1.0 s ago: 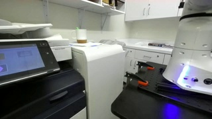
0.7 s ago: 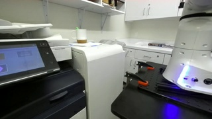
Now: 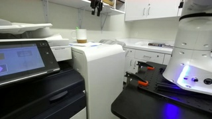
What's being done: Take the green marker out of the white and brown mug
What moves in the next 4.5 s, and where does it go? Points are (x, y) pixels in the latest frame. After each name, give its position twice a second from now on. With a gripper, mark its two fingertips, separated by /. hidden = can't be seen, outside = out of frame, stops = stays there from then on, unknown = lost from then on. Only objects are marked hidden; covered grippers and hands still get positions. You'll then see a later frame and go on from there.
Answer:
green marker: (81, 34) (81, 34) (81, 34) (81, 33) (81, 32) (81, 30) (86, 19) (97, 26) (98, 38) (94, 41)
gripper: (98, 16)/(93, 15) (87, 25)/(83, 25) (84, 29)/(82, 29) (82, 30)/(80, 30) (82, 32)/(80, 32) (81, 28)/(80, 28) (86, 16)/(85, 16) (97, 25)/(97, 25) (96, 38)/(97, 38) (91, 40)/(92, 40)

